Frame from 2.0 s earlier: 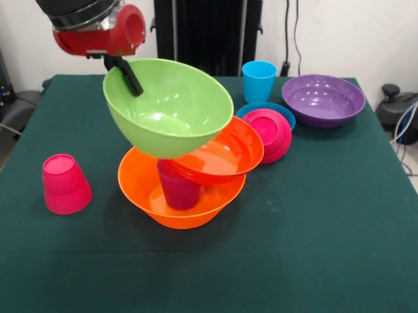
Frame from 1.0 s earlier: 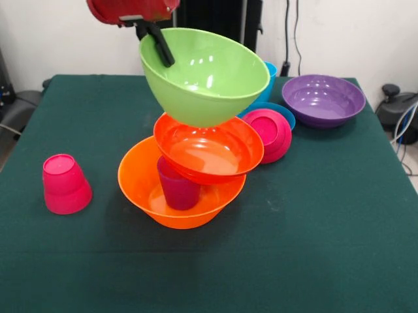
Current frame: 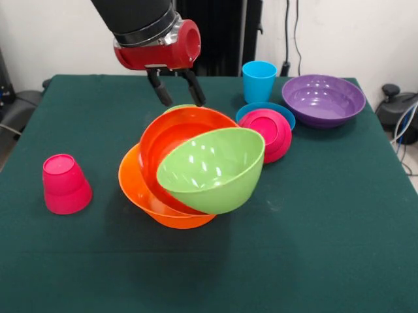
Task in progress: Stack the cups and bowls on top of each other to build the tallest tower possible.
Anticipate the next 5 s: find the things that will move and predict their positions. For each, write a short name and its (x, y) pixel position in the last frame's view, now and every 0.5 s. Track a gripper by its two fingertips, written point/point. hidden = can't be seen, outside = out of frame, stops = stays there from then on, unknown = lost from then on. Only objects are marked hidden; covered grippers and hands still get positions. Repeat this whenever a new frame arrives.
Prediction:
gripper: (198, 105)/(174, 105) (199, 102)/(175, 102) (199, 100)/(174, 100) (186, 42)/(161, 43) outside outside outside outside outside outside outside

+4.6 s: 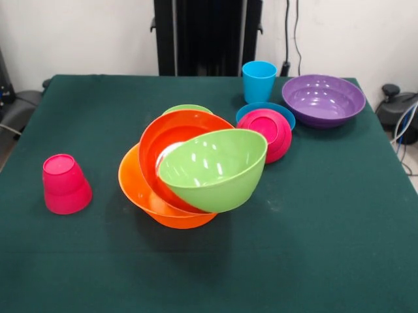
gripper: outside outside outside outside (33, 170)/(8, 167) (77, 146)/(47, 145) (111, 100)/(82, 101) (172, 52)/(143, 51) (273, 77)/(245, 75) (256, 67)/(230, 64) outside

